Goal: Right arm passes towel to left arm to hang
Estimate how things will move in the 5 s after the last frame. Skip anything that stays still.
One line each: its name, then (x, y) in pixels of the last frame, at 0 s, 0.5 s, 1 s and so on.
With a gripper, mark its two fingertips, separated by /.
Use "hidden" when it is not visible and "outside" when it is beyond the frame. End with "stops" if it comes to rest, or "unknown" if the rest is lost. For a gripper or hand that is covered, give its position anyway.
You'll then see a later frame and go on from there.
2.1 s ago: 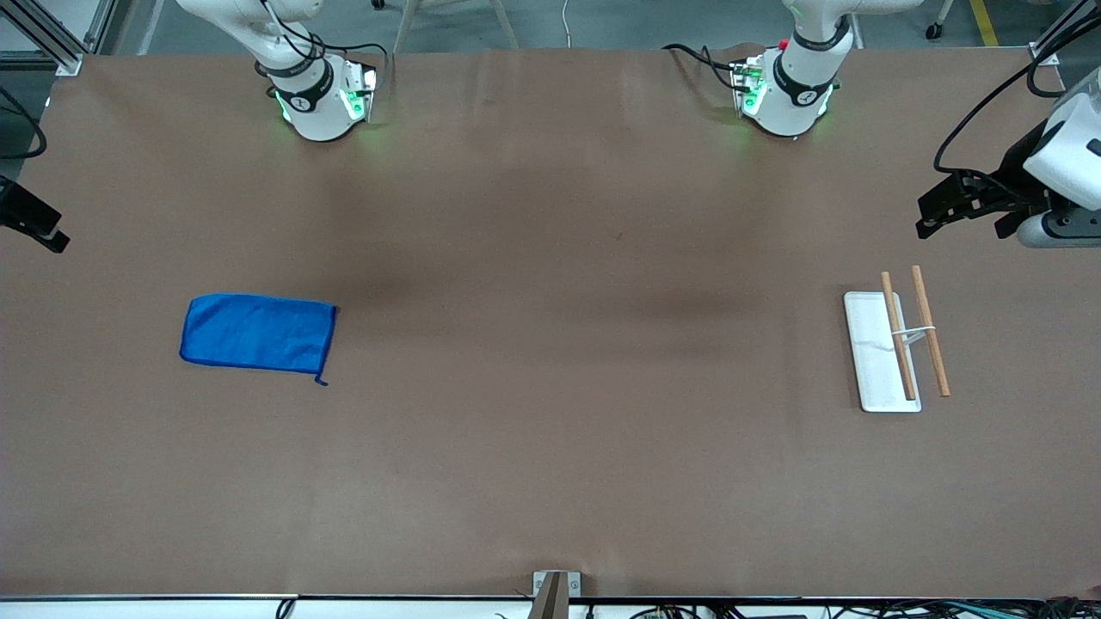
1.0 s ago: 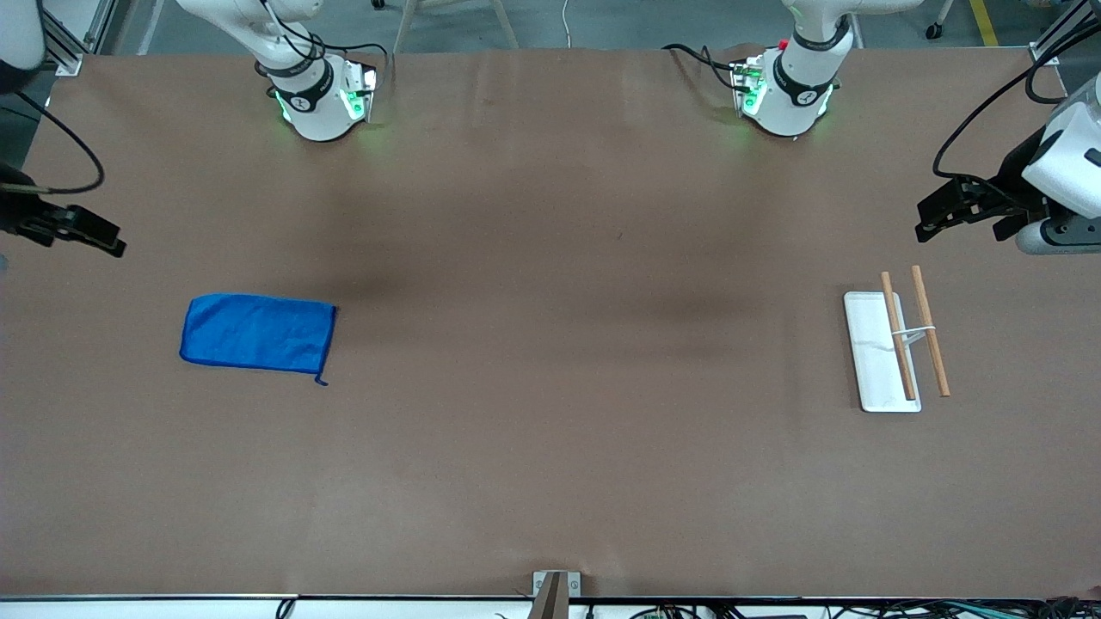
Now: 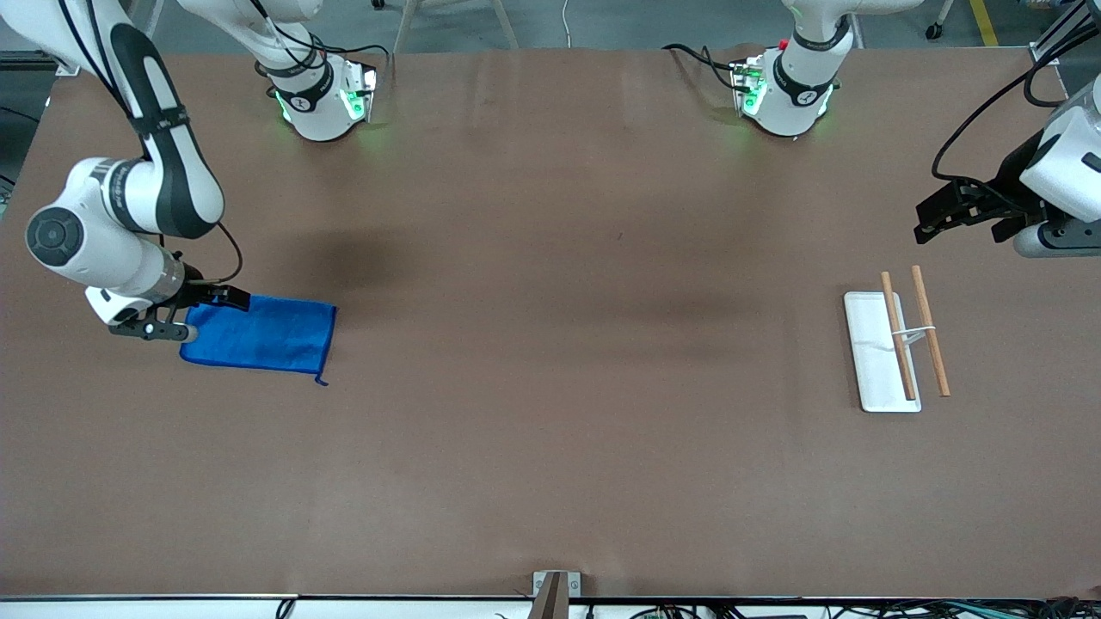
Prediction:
blue towel: (258, 334) (258, 334) (258, 334) (259, 334) (263, 329) (253, 326) (355, 329) (499, 305) (592, 255) (641, 219) (657, 204)
robot's left gripper: (920, 237)/(991, 236) (921, 238)/(991, 236) (917, 241)/(986, 240) (913, 245)/(982, 244) (910, 247)/(978, 246) (910, 247)/(979, 246) (891, 235)/(961, 238) (803, 211)/(856, 225) (733, 190)/(763, 215) (699, 198)/(710, 220) (685, 207)/(680, 232)
robot's right gripper: (196, 300)/(242, 305) (206, 320)/(249, 324) (215, 326)/(258, 329) (230, 331)/(259, 332) (243, 322)/(245, 322) (226, 318)/(228, 318) (339, 322)/(341, 322) (491, 295)/(493, 294) (587, 245)/(589, 244) (640, 210)/(641, 209) (653, 196)/(654, 195)

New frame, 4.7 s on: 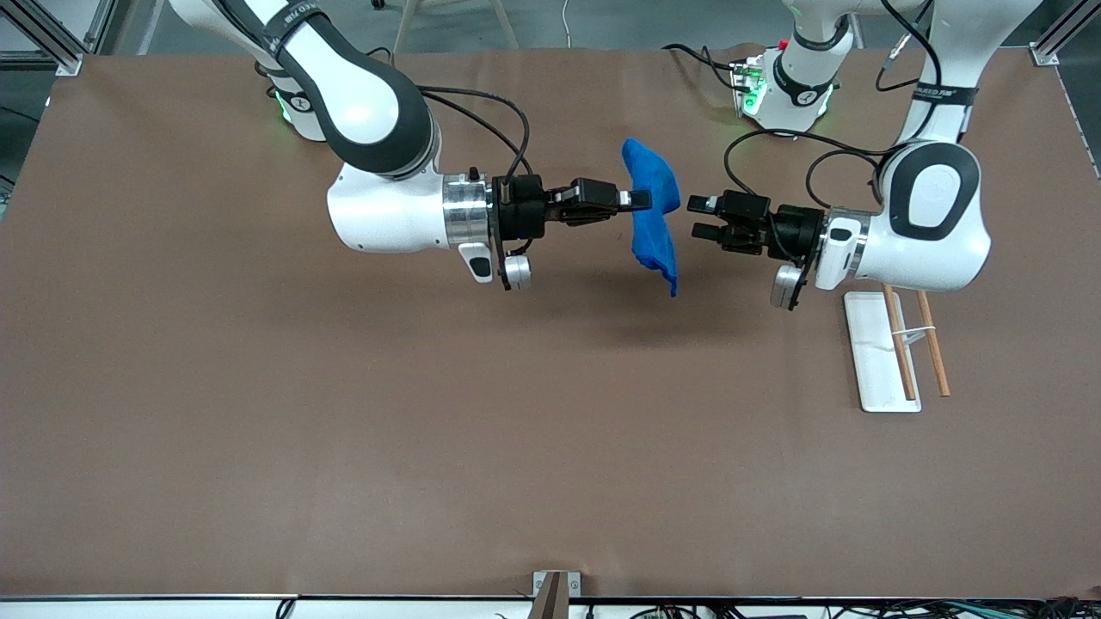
blue towel: (652, 208) (662, 200) (670, 194) (677, 189) (680, 192) (697, 241) (737, 277) (791, 293) (872, 309) (893, 316) (893, 321)
robot's left gripper: (689, 203)/(693, 227) (685, 210)/(671, 237) (697, 201)/(670, 233) (696, 205)/(677, 226) (688, 217)/(687, 219) (701, 219)/(700, 220) (751, 239)/(751, 240) (832, 272)/(833, 272) (931, 293)/(932, 294) (976, 304)/(977, 305) (996, 322)/(997, 322)
robot's right gripper: (649, 200)/(651, 199) (662, 191)/(662, 190) (673, 178)/(674, 177) (676, 174)/(677, 173) (676, 174)/(678, 173) (616, 228)/(636, 220) (425, 315)/(467, 315) (225, 337)/(276, 348) (73, 300)/(134, 315) outside/(42, 227) outside/(73, 231)

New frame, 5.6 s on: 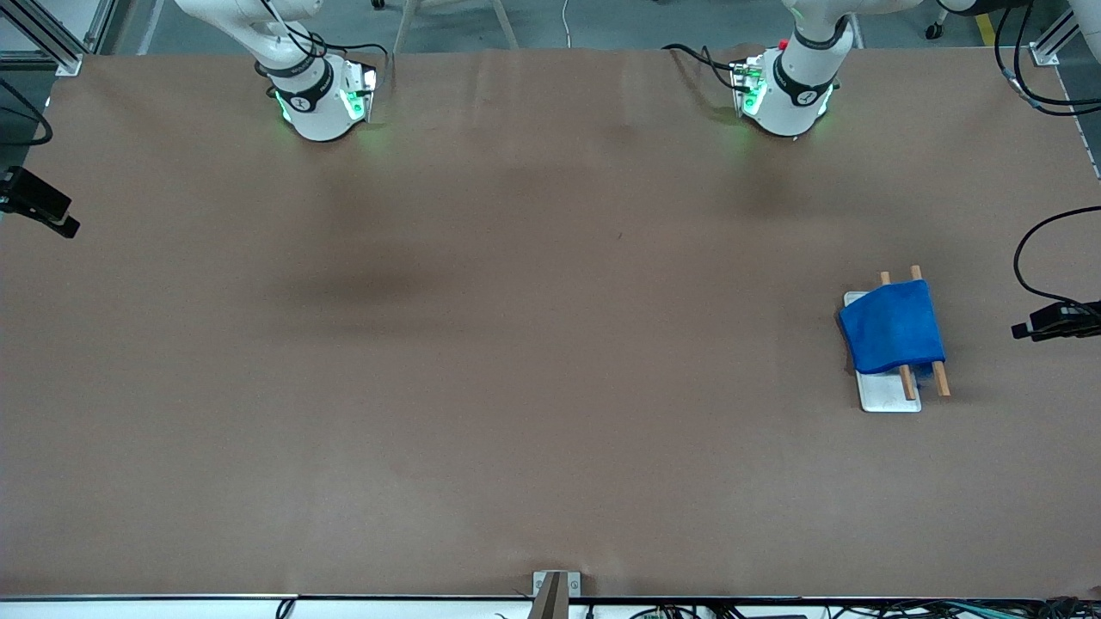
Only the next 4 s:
robot's left gripper: (1015, 334)/(1032, 336) (1046, 338)/(1096, 347) (1034, 333)/(1098, 348) (965, 312)/(1034, 325) (929, 278)/(1000, 284) (936, 240)/(1011, 242) (927, 231)/(999, 233) (930, 223)/(1002, 225) (943, 219)/(1017, 221)
robot's right gripper: outside/(73, 231) outside/(68, 231) outside/(58, 234) outside/(54, 236) outside/(57, 228) outside/(55, 229) stops

